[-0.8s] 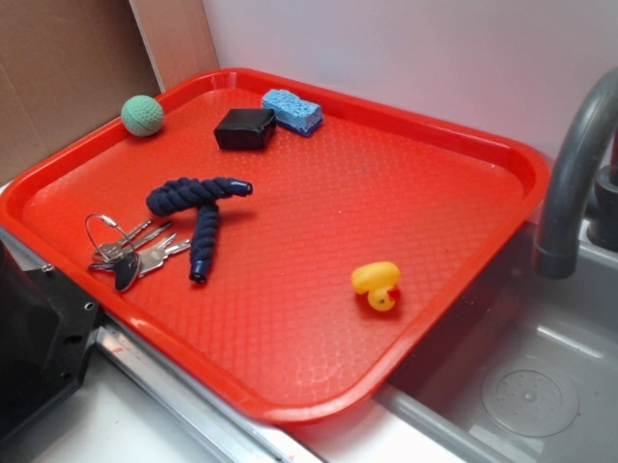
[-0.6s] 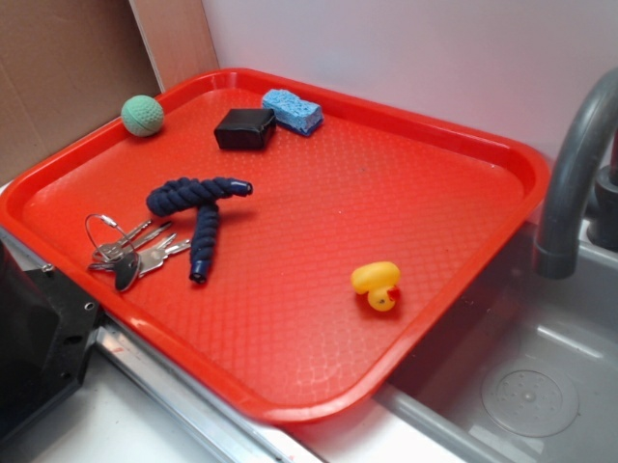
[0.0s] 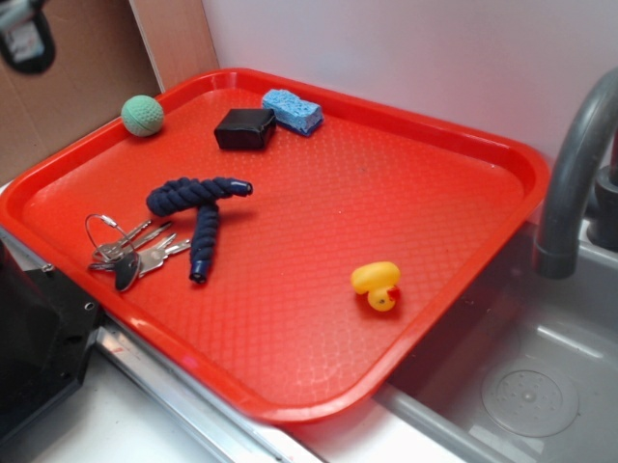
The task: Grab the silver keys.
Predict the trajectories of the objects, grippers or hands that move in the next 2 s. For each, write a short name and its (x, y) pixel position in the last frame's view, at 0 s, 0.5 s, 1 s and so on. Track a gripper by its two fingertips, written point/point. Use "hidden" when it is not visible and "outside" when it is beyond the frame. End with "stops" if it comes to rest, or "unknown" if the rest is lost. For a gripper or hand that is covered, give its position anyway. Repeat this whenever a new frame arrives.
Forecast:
silver keys on a ring: (131, 254) (131, 254) (131, 254) (132, 207) (132, 129)
robot's right gripper: (43, 20)/(57, 37) (119, 151)/(102, 186) (132, 201)/(118, 239) (129, 223)/(123, 241) (122, 133)/(123, 145)

